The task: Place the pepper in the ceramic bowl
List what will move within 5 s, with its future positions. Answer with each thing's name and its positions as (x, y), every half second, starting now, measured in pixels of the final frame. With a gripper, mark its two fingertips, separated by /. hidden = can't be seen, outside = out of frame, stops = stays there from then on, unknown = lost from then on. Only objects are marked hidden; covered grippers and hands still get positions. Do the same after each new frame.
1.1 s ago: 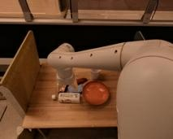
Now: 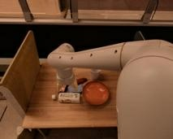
robot's right gripper: (60, 91)/(77, 89) (60, 91)/(77, 89) (60, 91)/(77, 89) (67, 73)/(83, 73) (72, 67)/(88, 67) (75, 64)/(90, 69) (76, 63)/(90, 70) (70, 68)/(83, 73) (71, 70)/(84, 75) (71, 73)/(84, 78) (71, 76)/(83, 80)

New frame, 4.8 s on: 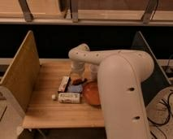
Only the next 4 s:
dark red pepper: (80, 81) (80, 81) (80, 81) (79, 82) (75, 79) (77, 79) (82, 82) (87, 86) (91, 89)
robot's right gripper: (71, 76)/(83, 80) (71, 77)/(83, 82) (74, 80)/(86, 84) (78, 82)/(83, 84) (77, 80)/(78, 80) (76, 77)/(77, 78) (88, 83)/(89, 84) (92, 88)/(96, 90) (88, 86)/(100, 92)

